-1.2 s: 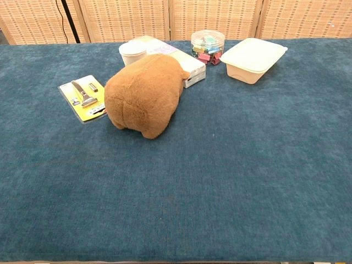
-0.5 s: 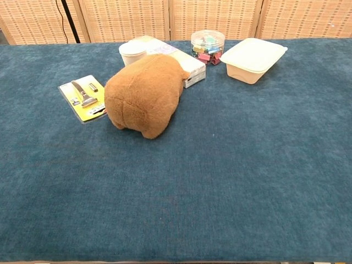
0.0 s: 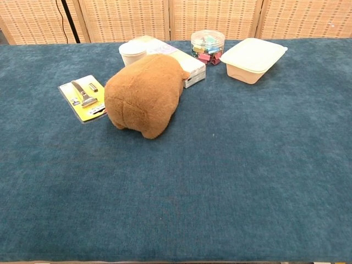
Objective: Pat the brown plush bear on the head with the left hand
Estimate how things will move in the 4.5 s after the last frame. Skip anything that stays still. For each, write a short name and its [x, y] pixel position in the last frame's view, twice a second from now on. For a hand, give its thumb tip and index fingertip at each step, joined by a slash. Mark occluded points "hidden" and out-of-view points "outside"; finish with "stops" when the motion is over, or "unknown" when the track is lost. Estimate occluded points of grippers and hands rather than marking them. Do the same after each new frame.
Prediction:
brown plush bear: [145, 95] [145, 95] [145, 95] [145, 95] [145, 95] [146, 97] [150, 100] [149, 95] [145, 95] [145, 95]
left robot hand: outside [47, 70]/[70, 15] [122, 65]/[135, 20] [156, 72]/[162, 31] [173, 82]/[175, 42] [181, 91]/[181, 53] [187, 97]/[187, 59] [186, 76]/[187, 34] [142, 40]/[142, 0] [22, 32]/[11, 0]

